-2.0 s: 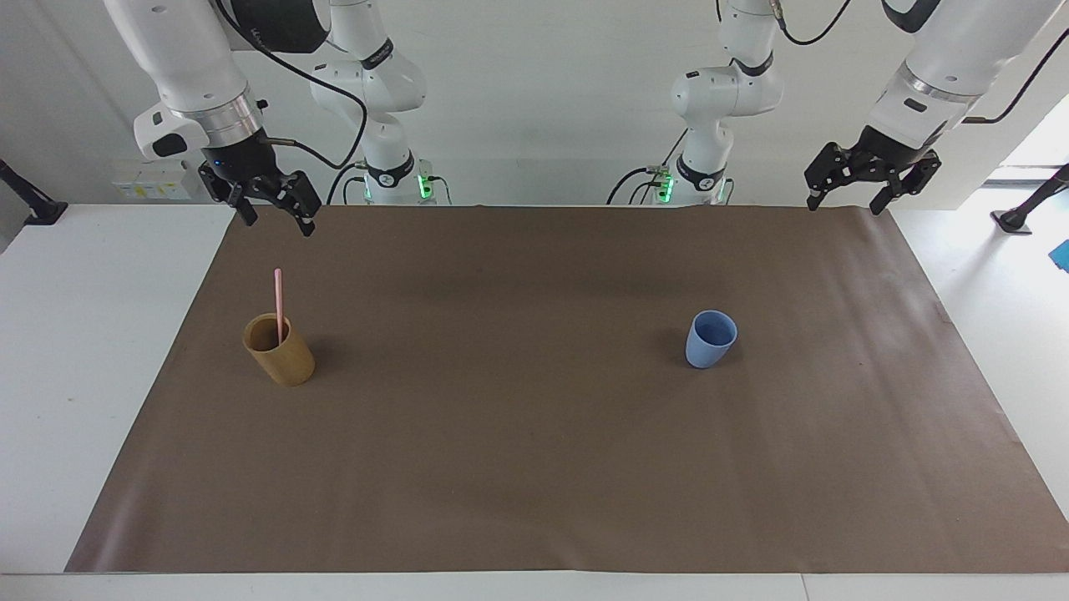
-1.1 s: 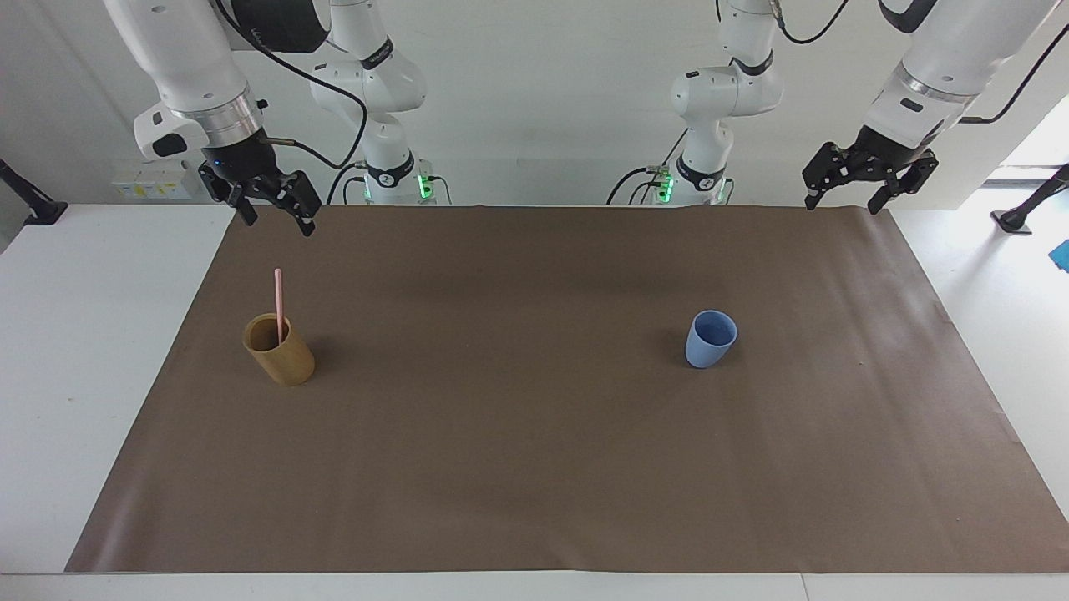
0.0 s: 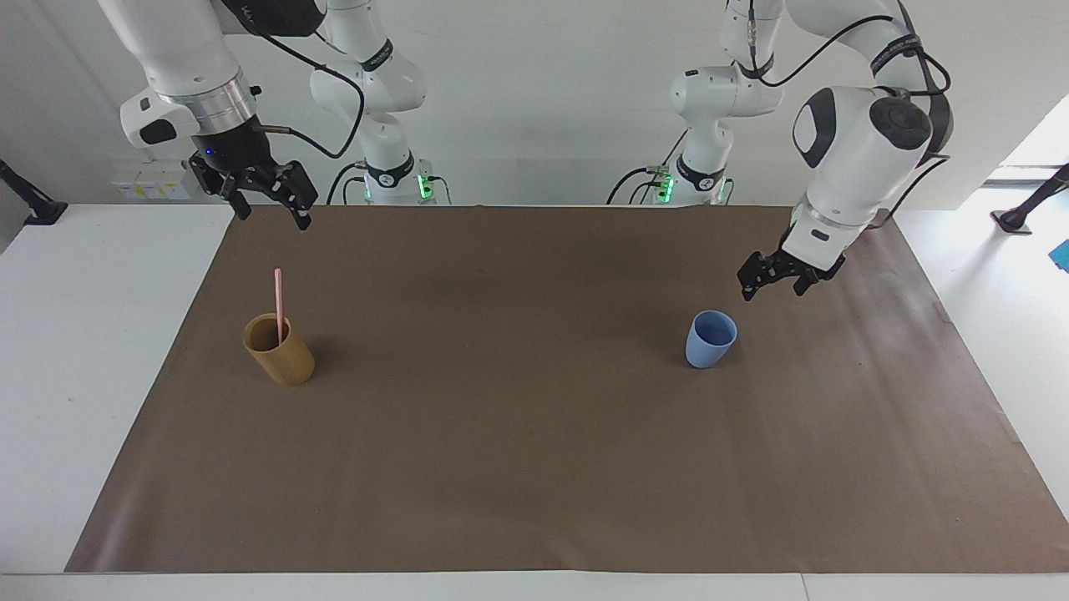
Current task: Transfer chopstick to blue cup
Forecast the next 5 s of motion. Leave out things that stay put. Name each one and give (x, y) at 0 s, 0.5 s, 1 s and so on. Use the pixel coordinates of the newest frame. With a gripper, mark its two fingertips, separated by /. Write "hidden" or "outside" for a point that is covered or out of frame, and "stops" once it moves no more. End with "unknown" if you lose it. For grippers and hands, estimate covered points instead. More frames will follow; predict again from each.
blue cup: (710, 339) (710, 339) (706, 337) (675, 326) (546, 312) (530, 322) (519, 328) stops
pink chopstick: (279, 317) (279, 317) (279, 317) (279, 317) (279, 317) (279, 317) (279, 317) (279, 317) (279, 317) (283, 328) (261, 302)
robot's left gripper: (728, 316)/(773, 311) (711, 333)/(743, 330) (725, 335)/(728, 335) (671, 310)/(673, 310) (567, 305)/(569, 305) (542, 321)/(544, 321) (528, 326)/(549, 327) (570, 313)/(621, 310) (723, 276)/(779, 278) (797, 254)/(855, 260) (799, 234)/(859, 239)
robot's right gripper: (249, 218)/(305, 227) (249, 218)/(305, 227) (248, 217)/(304, 227) (247, 217)/(303, 227) (245, 217)/(301, 227) (243, 220)/(298, 231) (246, 263)/(298, 273) (247, 292)/(296, 296) (269, 298)/(296, 298) (272, 294)/(277, 294) (254, 248)/(259, 248)

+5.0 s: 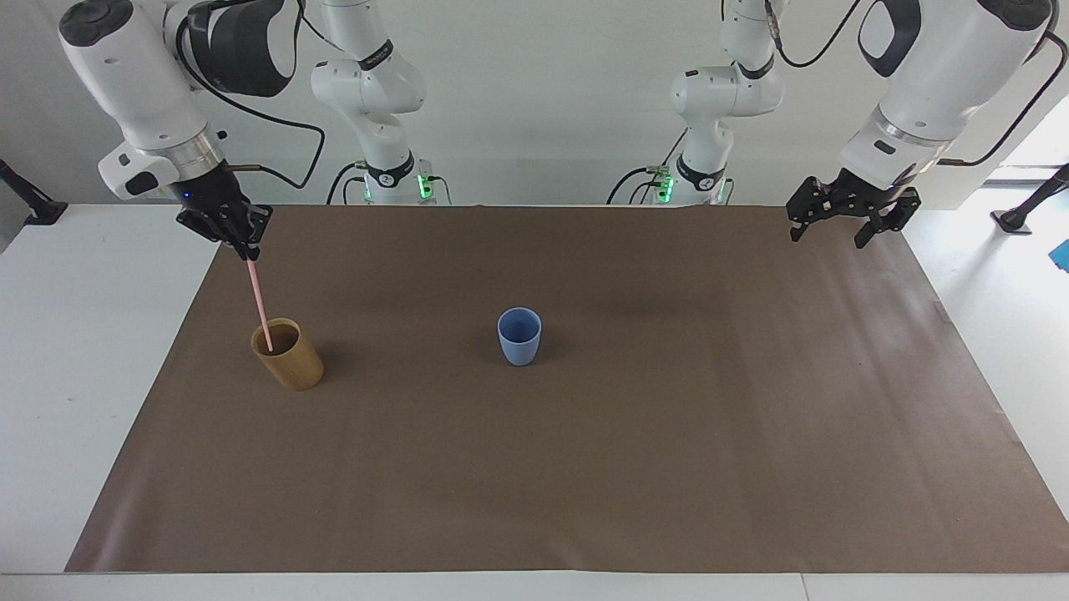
pink chopstick: (261, 302) (334, 290) (422, 293) (516, 296) (516, 315) (525, 308) stops
robot's right gripper: (254, 247)/(259, 247) (341, 236)/(345, 238) (454, 250)/(457, 252) (514, 248)/(516, 251) (518, 271)/(521, 273) (505, 284)/(522, 298) (468, 287)/(505, 307) (360, 286)/(413, 291) (271, 237)/(328, 245) (247, 228)/(306, 237) (253, 230)/(312, 239)

